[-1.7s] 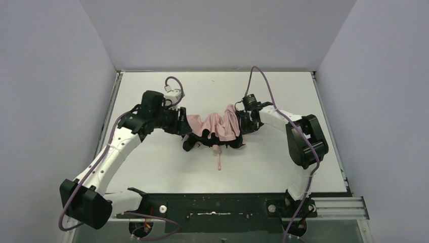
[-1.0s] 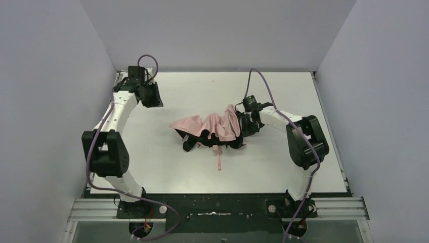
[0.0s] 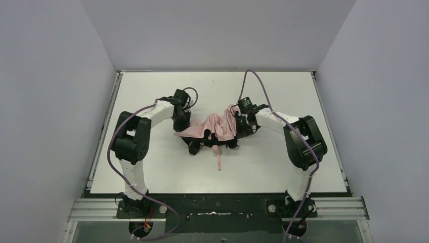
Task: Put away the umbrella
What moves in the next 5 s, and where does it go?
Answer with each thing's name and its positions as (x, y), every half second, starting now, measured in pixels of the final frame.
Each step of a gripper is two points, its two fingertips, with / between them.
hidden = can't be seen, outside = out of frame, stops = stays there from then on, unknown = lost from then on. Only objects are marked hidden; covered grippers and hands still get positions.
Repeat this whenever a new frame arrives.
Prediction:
robot's left gripper: (188, 135)/(188, 135) (208, 131)/(208, 131) (216, 123)/(218, 123) (195, 99)/(201, 101) (180, 118)/(188, 119) (190, 135)/(201, 137) (196, 131)/(206, 135) (200, 136)/(208, 139) (201, 140)/(205, 141) stops
robot's right gripper: (237, 137)/(238, 137) (227, 140)/(227, 140) (223, 147)/(225, 148) (240, 140)/(247, 140) (249, 136)/(260, 136) (242, 141)/(253, 140) (241, 139)/(251, 139) (241, 140)/(250, 140) (243, 140)/(249, 140) (250, 142)/(250, 142) (249, 141)/(253, 140)

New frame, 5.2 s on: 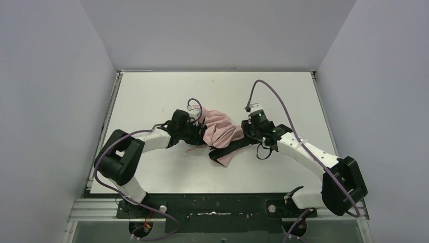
robot's right gripper: (246, 139)/(252, 138) (248, 137)/(252, 136) (253, 134)/(253, 134) (258, 138)/(258, 138) (262, 157)/(262, 157) (255, 153)/(257, 152) (252, 144)/(263, 143) (253, 152)/(257, 151) (242, 154)/(242, 154) (220, 165)/(220, 165) (219, 169)/(220, 169)

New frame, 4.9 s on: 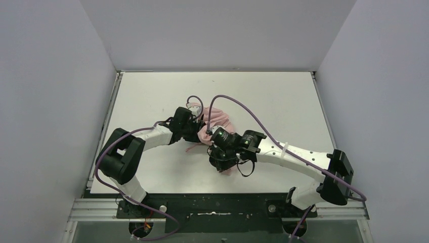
pink and black folding umbrella: (217, 134) (219, 136) (225, 135) (221, 134) (219, 131) (216, 129) (215, 128) (215, 127) stops
robot's left gripper: (199, 138)/(203, 138) (200, 137)/(204, 138) (207, 132)/(210, 134) (201, 126)/(204, 129) (202, 126)/(205, 128) (199, 123)/(202, 126) (199, 123)/(202, 125) (199, 123)/(202, 125) (197, 120)/(200, 122) stops
robot's right gripper: (219, 169)/(219, 169) (232, 139)/(243, 135) (250, 138)/(260, 138) (244, 160)/(254, 161) (226, 156)/(233, 153) (224, 161)/(232, 156) (222, 165)/(229, 160) (218, 171)/(222, 167) (220, 174)/(221, 173) stops

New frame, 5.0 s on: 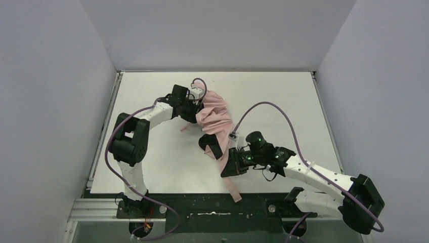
pink and black folding umbrella: (214, 125) (214, 124) (215, 122) (217, 121) (218, 118) (219, 123) (224, 134) (226, 140) (226, 143) (225, 144) (221, 143)
robot's left gripper: (195, 118)/(198, 120) (194, 115)/(197, 117) (195, 113)/(199, 115) (196, 112)/(200, 114) (197, 107)/(200, 109) (201, 112)/(204, 116) (210, 121)/(212, 126) (213, 125)/(214, 129) (212, 124)/(213, 128) (208, 123)/(211, 128) (195, 112)/(205, 122)
robot's right gripper: (222, 175)/(222, 175) (228, 184)/(228, 184) (235, 189)/(236, 189) (234, 182)/(239, 181) (236, 169)/(244, 168) (247, 127)/(259, 127) (243, 108)/(255, 104) (231, 125)/(239, 116) (231, 140)/(238, 130) (230, 140)/(233, 134) (231, 137)/(233, 133)

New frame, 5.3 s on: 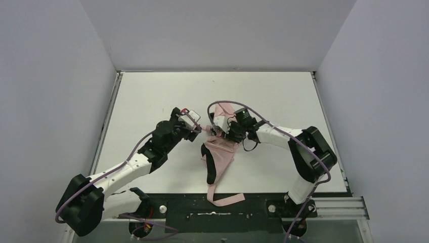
pink and black folding umbrella: (221, 143) (221, 146) (222, 147) (222, 147) (222, 147) (223, 149) (224, 150) (224, 152) (225, 157) (226, 163) (228, 168)
robot's left gripper: (186, 113)/(198, 123) (181, 110)/(195, 122) (194, 122)/(202, 137) (203, 125)/(207, 134) (207, 129)/(209, 133) (204, 129)/(204, 129) (207, 109)/(207, 109) (224, 110)/(224, 110) (220, 138)/(220, 138) (223, 148)/(223, 148) (223, 159)/(223, 159)
robot's right gripper: (230, 137)/(231, 134) (229, 139)/(228, 135) (229, 139)/(228, 136) (229, 140)/(229, 137) (229, 140)/(229, 137) (231, 143)/(231, 140) (230, 147)/(230, 144) (230, 147)/(230, 144) (230, 148)/(229, 143) (230, 153)/(228, 142) (237, 154)/(239, 142)

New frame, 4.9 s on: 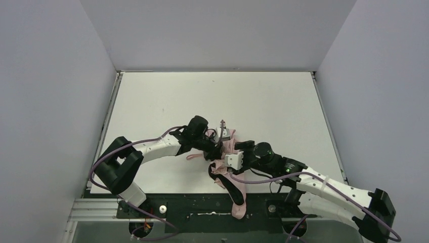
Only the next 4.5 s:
pink and black folding umbrella: (229, 168) (227, 167) (227, 160) (226, 154) stops
robot's left gripper: (223, 157)/(223, 157) (222, 166)/(222, 166) (219, 165)/(219, 165) (219, 157)/(219, 157) (219, 156)/(219, 156) (219, 156)/(219, 156) (219, 156)/(219, 156) (219, 146)/(216, 161) (198, 132)/(207, 149) (173, 112)/(188, 119)
robot's right gripper: (235, 156)/(236, 144) (245, 131)/(256, 118) (235, 129)/(241, 115) (232, 147)/(235, 133) (229, 142)/(231, 126) (230, 148)/(232, 134) (231, 154)/(232, 143) (231, 150)/(232, 145) (231, 147)/(232, 141) (230, 143)/(230, 138)

